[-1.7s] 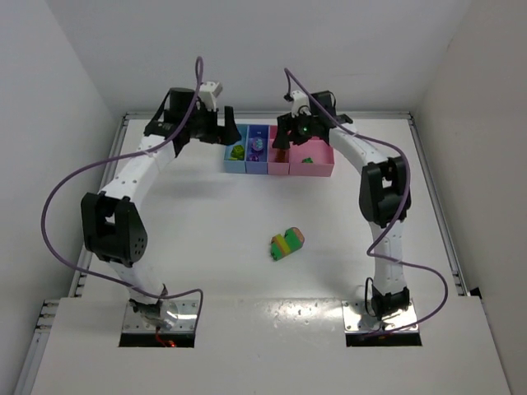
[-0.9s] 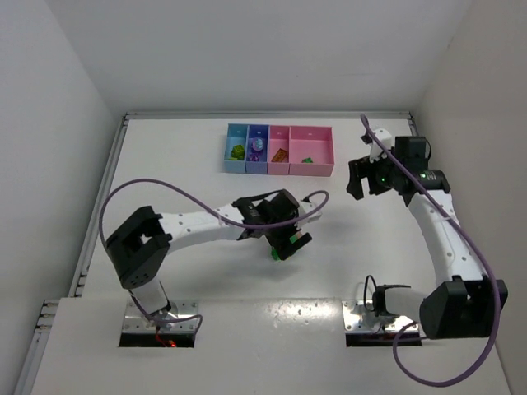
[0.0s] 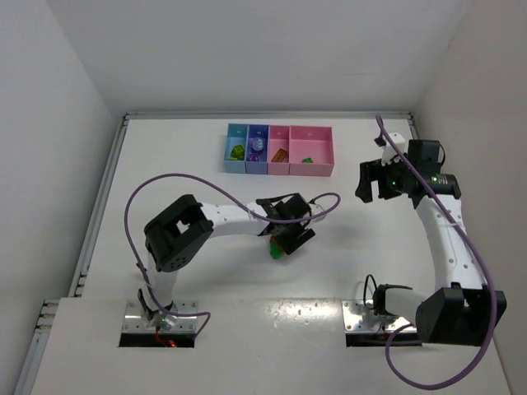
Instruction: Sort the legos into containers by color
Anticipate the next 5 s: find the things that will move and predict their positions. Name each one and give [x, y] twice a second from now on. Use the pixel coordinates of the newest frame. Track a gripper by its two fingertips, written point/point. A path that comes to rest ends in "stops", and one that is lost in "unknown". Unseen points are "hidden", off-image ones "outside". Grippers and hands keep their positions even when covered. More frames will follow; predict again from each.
purple rounded lego: hidden [282, 195] [287, 192] [291, 194] [294, 199] [299, 202] [302, 202] [303, 202] [306, 198] [311, 192] [309, 190]
green lego with orange marking: hidden hidden hidden [280, 191] [284, 194] [289, 197] [291, 197] [292, 197] [296, 194] [301, 190] [299, 190]
long lime lego: [282, 244] [273, 216] [275, 205] [276, 207] [277, 211] hidden hidden hidden hidden [294, 200] [290, 202]
flat brown lego: [278, 248] [270, 220] [272, 208] [273, 210] hidden hidden hidden hidden hidden hidden [286, 206]
green lego: [276, 253] [268, 224] [270, 212] [271, 214] [272, 218] [276, 220] [278, 220] [279, 219] [278, 219] hidden [283, 212]
robot's left gripper: [282, 233]/[293, 249] [273, 219]/[285, 228] [273, 197]/[284, 198] [283, 189]/[295, 202] [279, 194]/[291, 209] [288, 198]/[298, 215] [290, 195]/[299, 212] [291, 195]/[301, 213] [288, 192]/[304, 215] [279, 176]/[291, 190] [282, 181]/[283, 186]
robot's right gripper: [357, 192]/[382, 185] [344, 193]/[365, 186] [323, 196]/[339, 190] [314, 188]/[322, 193] [311, 182]/[317, 187] [309, 188]/[315, 192] [301, 194]/[305, 196] [301, 195]/[303, 197] [302, 194]/[304, 196] [314, 187]/[316, 189] [309, 190]/[309, 191]

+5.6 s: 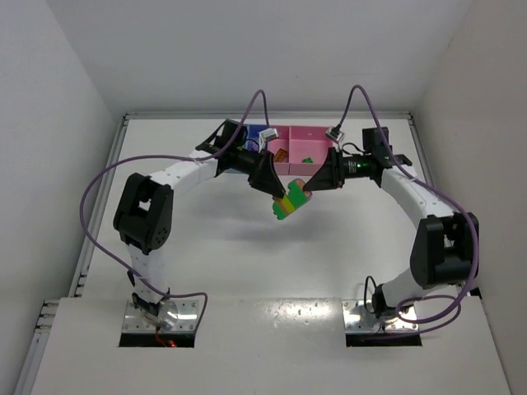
purple rounded lego: [303, 188] [302, 188] [302, 188] [321, 157] [272, 140] [261, 140] [256, 152] stops
small green lego: [299, 198] [298, 198] [298, 199] [289, 213] [248, 161] [233, 155] [236, 160] [255, 177] [264, 182] [268, 184] [270, 185]
green lego with orange marking: [294, 188] [294, 188] [293, 189] [282, 204] [240, 155] [226, 151] [228, 155] [246, 170] [255, 174] [259, 175] [261, 175]
long lime lego: [286, 203] [285, 204] [285, 204] [274, 220] [239, 173] [225, 168] [226, 173] [243, 188] [251, 192] [255, 194] [257, 194]
flat brown lego: [282, 207] [281, 207] [281, 208] [271, 223] [237, 178] [224, 173] [225, 177] [240, 192] [249, 196] [253, 198] [255, 198]
green lego: [278, 211] [278, 212] [277, 213] [269, 228] [236, 183] [224, 178] [225, 182] [239, 197] [247, 201] [250, 203] [252, 203]
robot's left gripper: [286, 193]/[285, 196] [297, 198]/[292, 201] [299, 204]/[297, 204] [287, 217]/[287, 218] [243, 162]/[248, 165] [225, 155]/[231, 157] [228, 161]/[234, 162] [253, 181]/[253, 184] [264, 186]/[263, 189] [269, 189]/[268, 192] [271, 190]/[269, 193]
robot's right gripper: [303, 187]/[304, 188] [301, 188]/[301, 189] [300, 187]/[301, 187] [320, 157]/[321, 157] [271, 139]/[275, 139] [260, 135]/[265, 135] [250, 140]/[265, 139] [295, 131]/[299, 131] [282, 191]/[282, 181] [280, 194]/[279, 184] [272, 184]/[271, 177]

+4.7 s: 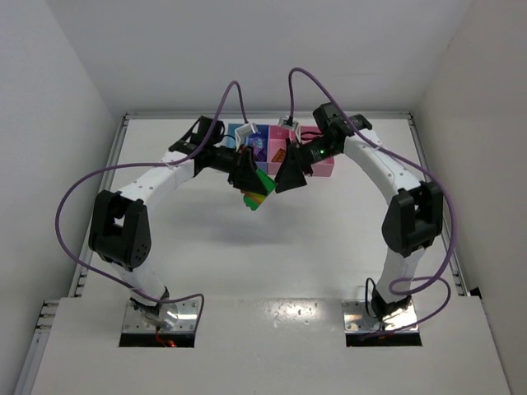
small green lego: [269, 184] [271, 185] [271, 184] [295, 156] [297, 140] [313, 149] [320, 162] [320, 162] hidden hidden hidden
green lego with orange marking: [260, 175] [262, 175] [262, 175] [258, 184] [240, 171] [237, 165] [236, 156] [232, 136] [227, 126] [226, 123] [224, 120]
long lime lego: [256, 194] [258, 194] [258, 193] [254, 201] [239, 189] [237, 183] [238, 172] [236, 151] [235, 138] [233, 135] [231, 146]
flat brown lego: [254, 198] [255, 198] [255, 198] [251, 205] [236, 193] [235, 187] [237, 176] [237, 156] [236, 144] [235, 140] [233, 151]
green lego: [251, 203] [253, 203] [252, 202] [248, 210] [235, 197] [234, 192] [237, 182] [239, 163] [237, 151] [236, 146] [236, 157]
robot's left gripper: [270, 189]/[268, 192] [271, 189]/[270, 192] [270, 187]/[269, 191] [266, 196]/[265, 199] [245, 177]/[247, 181] [245, 175]/[247, 178] [250, 168]/[252, 170] [241, 142]/[243, 139] [238, 131]/[240, 127] [238, 127]/[239, 123] [236, 124]/[238, 120]
robot's right gripper: [276, 190]/[275, 181] [269, 182]/[268, 177] [268, 181]/[268, 179] [293, 153]/[294, 151] [294, 134]/[299, 132] [301, 141]/[317, 138] [290, 150]/[299, 147] [262, 156]/[267, 155] [241, 149]/[245, 149] [236, 148]/[240, 148] [235, 144]/[236, 145]

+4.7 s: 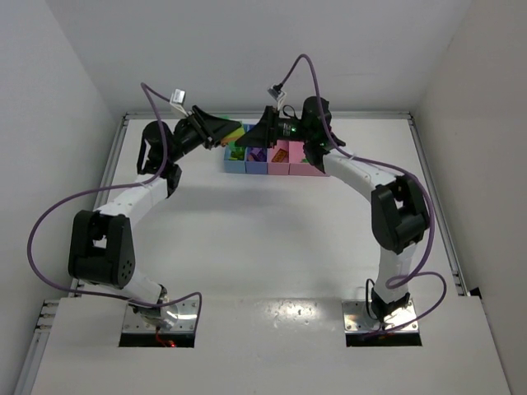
green lego with orange marking: [225, 122] [224, 119] [242, 150] hidden hidden [263, 239] stops
long lime lego: [232, 134] [231, 157] [277, 159] [304, 174] [321, 183] [320, 192] [306, 195] [297, 194] [291, 196] [275, 168] [251, 141]
flat brown lego: [234, 139] [231, 163] [278, 164] [306, 178] [322, 187] [321, 196] [308, 200] [299, 200] [294, 201] [297, 209] [303, 203]
green lego: [236, 146] [236, 168] [282, 170] [308, 183] [325, 192] [325, 201] [312, 204] [303, 203] [298, 203] [301, 213] [307, 208]
robot's left gripper: [237, 126]/[239, 122] [231, 120]/[232, 116] [249, 154]/[253, 154] [268, 212]/[272, 220] [257, 232]/[263, 249] [270, 176]/[276, 193] [281, 181]/[282, 193] [293, 188]/[291, 201] [294, 194]/[294, 198] [281, 169]/[282, 173] [246, 135]/[254, 137]
robot's right gripper: [235, 142]/[237, 142] [236, 162]/[237, 162] [281, 169]/[283, 167] [311, 180]/[315, 177] [328, 189]/[332, 186] [327, 198]/[330, 194] [313, 201]/[314, 196] [303, 203]/[303, 196] [298, 200]/[299, 193] [302, 210]/[303, 203] [308, 205]/[310, 198]

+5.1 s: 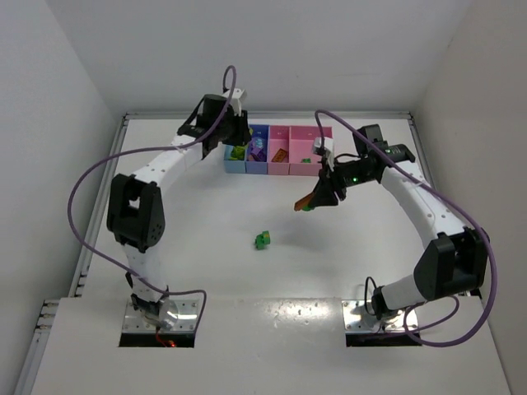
long lime lego: [246, 136] [238, 152] hidden [236, 154] hidden hidden hidden [236, 154] [236, 154] hidden hidden
flat brown lego: [304, 202] [305, 199] [301, 184] [297, 171] [296, 170] [296, 172] [296, 174] hidden hidden hidden hidden
green lego: [308, 207] [309, 204] [305, 189] [302, 176] [301, 175] [300, 178] [299, 180] [301, 181] [304, 184] [306, 207] [308, 205]
robot's left gripper: [243, 136]/[251, 138] [227, 145]/[250, 149] [262, 157]/[269, 164] [274, 170]/[282, 183] [280, 170]/[286, 185] [280, 168]/[287, 183] [285, 169]/[290, 181] [290, 178]/[291, 182] [290, 179]/[292, 183] [273, 140]/[276, 142] [262, 139]/[266, 141]
robot's right gripper: [309, 203]/[311, 196] [311, 200]/[313, 194] [307, 184]/[309, 182] [302, 170]/[302, 171] [302, 170]/[302, 171] [300, 174]/[300, 175] [299, 177]/[299, 178] [299, 177]/[300, 178] [303, 182]/[305, 181] [305, 206]/[307, 204] [307, 201]/[310, 200]

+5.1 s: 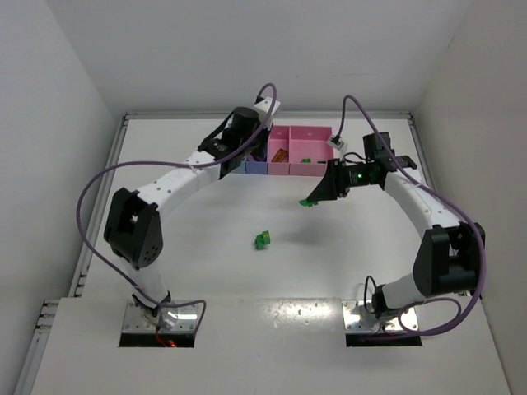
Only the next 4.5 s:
green lego with orange marking: [263, 239] [263, 239] [263, 239] [263, 239] [263, 239] [263, 239] [263, 239] [263, 239] [265, 236] [281, 206]
green lego: [309, 202] [321, 177] [320, 145] [314, 148] [307, 155] stops
robot's left gripper: [264, 140]/[267, 141] [278, 149]/[284, 152] [261, 132]/[285, 137] [245, 165]/[258, 183] [252, 214]/[255, 237] [247, 223]/[254, 246] [251, 231]/[257, 253] [257, 233]/[262, 252] [263, 235]/[265, 243] [280, 207]/[282, 215]
robot's right gripper: [308, 198]/[311, 197] [321, 172]/[325, 172] [322, 143]/[327, 142] [306, 151]/[323, 147] [324, 158]/[343, 151] [338, 166]/[358, 161] [340, 166]/[360, 162] [341, 167]/[361, 162] [342, 167]/[362, 163] [310, 187]/[315, 185]

